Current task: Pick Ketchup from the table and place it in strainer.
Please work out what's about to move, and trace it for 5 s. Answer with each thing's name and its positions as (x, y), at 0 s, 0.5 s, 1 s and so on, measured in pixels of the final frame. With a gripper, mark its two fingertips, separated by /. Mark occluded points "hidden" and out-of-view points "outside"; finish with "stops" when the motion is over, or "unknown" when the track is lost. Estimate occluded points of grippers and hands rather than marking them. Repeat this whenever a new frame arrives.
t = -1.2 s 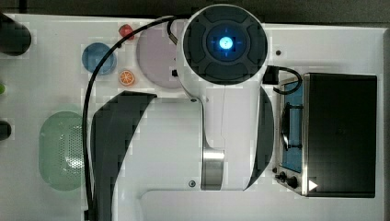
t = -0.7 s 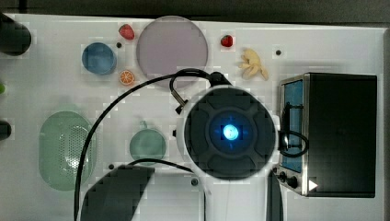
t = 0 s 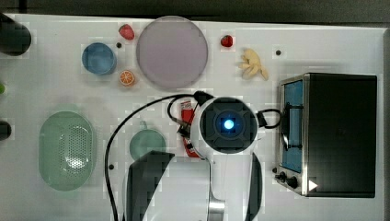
red ketchup bottle: (190, 130) (190, 130) (190, 130) (190, 130) (190, 127) (190, 124) (180, 124) (156, 126) (80, 142) (50, 153) (68, 150)
gripper: (225, 150)/(193, 136) (216, 146)/(186, 146) (210, 129)/(183, 133) (208, 133)/(183, 137) (202, 132)/(184, 136) (203, 127)/(186, 130) (206, 126)/(184, 131) (165, 108)/(139, 114) (89, 142)/(65, 145) (50, 160)/(25, 162) (72, 164)/(43, 164)

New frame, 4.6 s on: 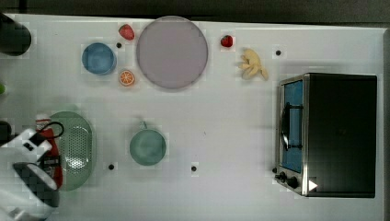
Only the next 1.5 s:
red ketchup bottle: (49, 154) (74, 149) hidden hidden
gripper: (56, 160)/(32, 162) (76, 161)/(46, 161) (82, 127)/(48, 123) (154, 99)/(120, 79)

